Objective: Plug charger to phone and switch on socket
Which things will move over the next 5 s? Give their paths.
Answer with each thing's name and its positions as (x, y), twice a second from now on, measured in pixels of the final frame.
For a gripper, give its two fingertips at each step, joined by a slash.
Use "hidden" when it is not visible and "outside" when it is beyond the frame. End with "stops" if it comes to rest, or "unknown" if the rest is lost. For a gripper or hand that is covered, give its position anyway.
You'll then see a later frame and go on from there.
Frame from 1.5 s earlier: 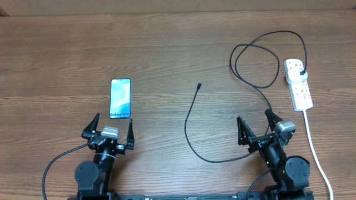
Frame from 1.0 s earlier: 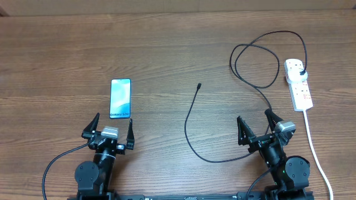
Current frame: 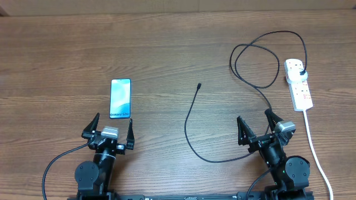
robot's left gripper: (100, 114)/(130, 120) (100, 114)/(130, 120) (100, 114)/(130, 120) (100, 114)/(130, 120) (99, 115)/(129, 119) (99, 116)/(129, 118) (97, 117)/(127, 119) (93, 106)/(124, 107) (95, 82)/(126, 82) (104, 74)/(132, 73) (103, 84)/(130, 82)

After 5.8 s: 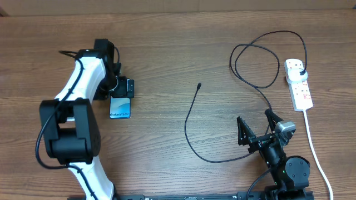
blue-screen smartphone: (120, 98) (120, 98) (120, 98) (121, 99) (124, 99) (134, 98) (140, 98) (143, 98) stops
robot's left gripper: (106, 99)/(131, 98) (109, 100)/(134, 99) (108, 97)/(133, 96) (110, 100)/(134, 99) (112, 105)/(133, 103) (129, 104)/(151, 102) (133, 103)/(156, 97) (132, 101)/(156, 97) stops

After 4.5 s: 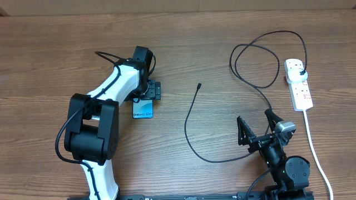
blue-screen smartphone: (143, 98) (143, 98) (143, 98) (143, 100) (143, 100) (147, 97) (160, 96) (171, 95) (174, 91) (174, 86) (174, 84)
robot's left gripper: (133, 98)/(155, 97) (133, 99)/(154, 97) (134, 97)/(154, 95) (134, 98)/(153, 96) (133, 102)/(151, 100) (136, 92)/(155, 90) (154, 94)/(171, 87) (167, 97)/(181, 85) (174, 95)/(186, 80) (171, 89)/(179, 71) (170, 89)/(178, 70)

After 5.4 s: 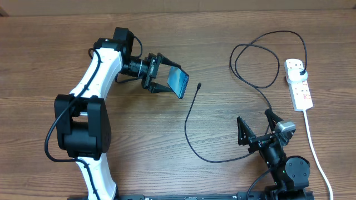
blue-screen smartphone: (177, 82) (178, 79) (177, 78) (172, 77) (167, 77) (162, 78) (162, 79) stops
robot's left gripper: (174, 87)/(180, 67) (175, 87)/(180, 66) (174, 87)/(179, 66) (170, 86)/(174, 65) (164, 87)/(167, 66) (160, 87)/(163, 66) (159, 89)/(162, 68) stops

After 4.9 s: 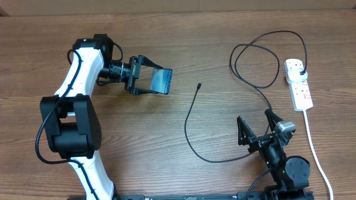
blue-screen smartphone: (161, 81) (161, 81) (163, 83) (163, 88) (161, 97) (158, 100) (157, 100) (157, 100) (161, 102) (167, 103) (169, 104)
robot's left gripper: (158, 90)/(162, 69) (158, 90)/(162, 70) (158, 90)/(162, 70) (165, 98)/(172, 78) (159, 106)/(169, 89) (149, 106)/(159, 91) (147, 106)/(159, 91) (148, 107)/(158, 91) (154, 109)/(162, 93) (161, 111)/(169, 95) (164, 112)/(172, 95)
robot's right gripper: (240, 117)/(266, 110) (240, 117)/(266, 110) (240, 117)/(266, 110) (240, 117)/(266, 110) (237, 119)/(259, 112) (229, 122)/(247, 115) (218, 103)/(234, 102) (206, 94)/(218, 101) (192, 96)/(204, 103) (185, 100)/(196, 107) (176, 105)/(186, 111)

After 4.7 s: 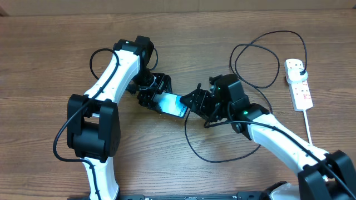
blue-screen smartphone: (168, 104) (170, 105) (172, 105) (174, 104) (175, 104) (175, 104) (182, 100) (199, 91) (207, 73) (207, 55) (201, 44)
robot's left gripper: (162, 111)/(170, 95) (164, 112)/(173, 96) (168, 113)/(177, 96) (171, 112)/(179, 96) (171, 112)/(179, 96) (171, 112)/(179, 95) (172, 113)/(183, 90) (178, 89)/(192, 71) (174, 73)/(189, 58) (176, 62)/(189, 49) (183, 53)/(192, 36)
robot's right gripper: (182, 101)/(192, 108) (177, 105)/(185, 111) (177, 103)/(183, 108) (178, 104)/(182, 107) (179, 105)/(181, 106) (179, 104)/(179, 104) (184, 99)/(184, 99) (202, 90)/(202, 90) (213, 80)/(213, 80) (215, 55)/(215, 55) (200, 52)/(200, 52)

